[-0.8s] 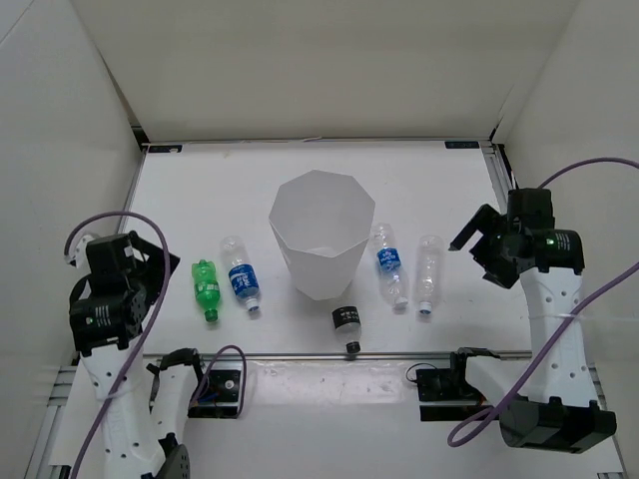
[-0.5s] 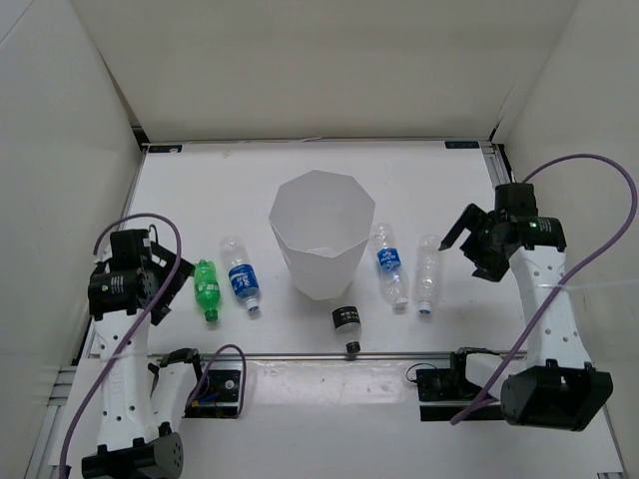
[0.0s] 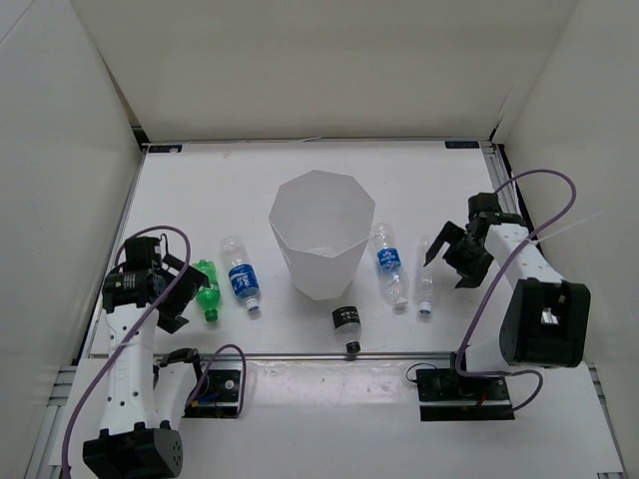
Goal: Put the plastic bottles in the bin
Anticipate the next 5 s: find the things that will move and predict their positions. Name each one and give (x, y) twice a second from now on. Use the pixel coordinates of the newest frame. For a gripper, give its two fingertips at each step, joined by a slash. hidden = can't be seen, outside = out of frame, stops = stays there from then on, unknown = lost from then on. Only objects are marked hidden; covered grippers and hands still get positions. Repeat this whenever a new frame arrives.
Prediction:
green plastic bottle: (207, 288) (207, 288) (207, 288) (207, 288) (206, 288) (206, 263) (208, 231) hidden hidden hidden hidden
blue-label clear bottle: (389, 265) (389, 265) (389, 265) (389, 265) (389, 265) (389, 265) (389, 265) (389, 265) (389, 265) (386, 242) (380, 200)
unlabelled clear bottle: (428, 274) (438, 271) (421, 194) (369, 176) (321, 202) hidden hidden hidden hidden hidden hidden
robot's left gripper: (186, 319)/(206, 286) (185, 310)/(208, 278) (186, 320)/(208, 288) (190, 323)/(210, 290) (188, 312)/(208, 282) (201, 296)/(219, 279) (212, 178)/(233, 157) (312, 185)/(351, 183) (202, 187)/(236, 163) (197, 258)/(222, 233) (220, 277)/(247, 256)
robot's right gripper: (427, 265)/(456, 285) (426, 271)/(445, 282) (432, 179)/(452, 192) (325, 151)/(347, 153) (338, 175)/(378, 174) (383, 178)/(424, 177) (394, 207)/(434, 206) (405, 209)/(446, 212) (411, 224)/(450, 234) (380, 243)/(411, 252) (378, 254)/(396, 259)

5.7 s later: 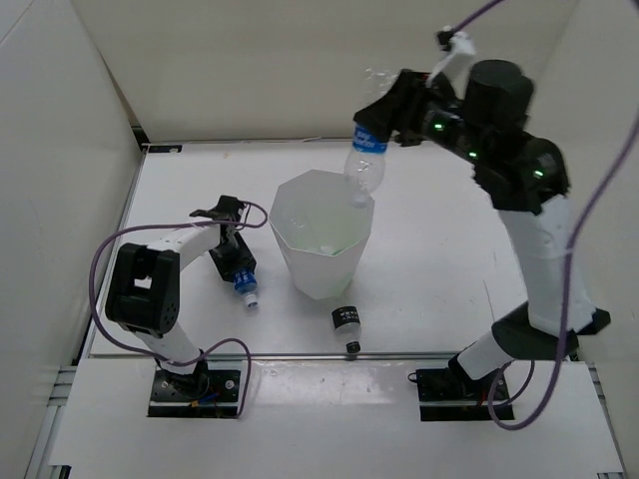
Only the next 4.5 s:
blue-label clear bottle: (240, 270) (218, 200) (275, 168) (332, 202) (321, 225) stops
blue-label clear bottle: (370, 137) (317, 218) (308, 245) stops
small black-label bottle: (346, 322) (346, 322) (346, 322) (346, 322) (348, 322) (355, 316) (354, 255) (344, 202) (345, 237) (345, 237)
robot's left gripper: (236, 281)/(251, 272) (210, 218)/(228, 203) (287, 163)/(311, 154) (293, 157)/(336, 149) (200, 236)/(237, 217) (187, 250)/(225, 230) (191, 278)/(226, 257) (194, 281)/(229, 259) (181, 289)/(211, 263) (183, 249)/(221, 227)
robot's right gripper: (355, 117)/(376, 116) (320, 183)/(357, 173) (401, 231)/(439, 231) (389, 275)/(421, 277) (352, 311)/(378, 308) (348, 323)/(362, 322) (365, 263)/(377, 260) (309, 220)/(347, 212) (456, 207)/(490, 213) (401, 277)/(432, 265)

